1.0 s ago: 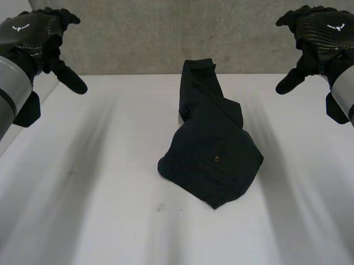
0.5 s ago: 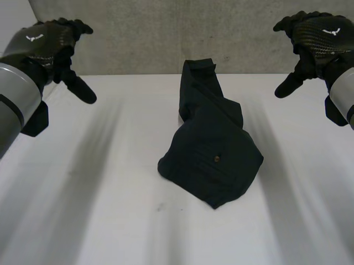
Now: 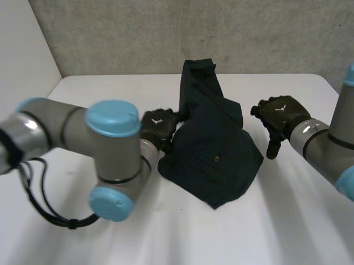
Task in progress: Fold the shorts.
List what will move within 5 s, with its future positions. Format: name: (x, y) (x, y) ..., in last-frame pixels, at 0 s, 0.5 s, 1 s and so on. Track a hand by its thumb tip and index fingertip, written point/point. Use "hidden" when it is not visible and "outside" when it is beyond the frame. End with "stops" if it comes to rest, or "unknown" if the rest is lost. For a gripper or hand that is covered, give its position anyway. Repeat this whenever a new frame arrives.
dark shorts: (210, 141) (136, 117) (151, 137) (163, 153) (161, 153) (169, 149) (182, 115) (187, 65) (199, 41) (196, 78) (188, 130)
left robot hand: (169, 151)/(187, 115) (102, 88)/(107, 73) (132, 108)/(146, 73) (149, 132)/(170, 81) (113, 169)/(129, 121) (103, 182)/(114, 146) (94, 123)/(104, 103) (54, 55)/(67, 33) outside outside (111, 173)/(118, 156)
right robot hand: (270, 157)/(252, 113) (270, 157)/(254, 114) (272, 153)/(257, 110) (264, 149)/(249, 108) (214, 145)/(200, 120) (206, 140)/(193, 125) (269, 104)/(257, 83) (314, 53)/(301, 26) outside outside (255, 174)/(242, 156)

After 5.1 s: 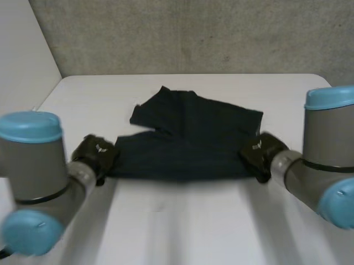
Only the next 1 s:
dark shorts: (187, 140) (191, 165) (213, 153)
left robot hand: (111, 173)/(118, 156) (131, 129)/(141, 112) (172, 115)/(183, 84)
right robot hand: (255, 174)/(242, 156) (259, 169)/(246, 153) (275, 149)/(264, 111)

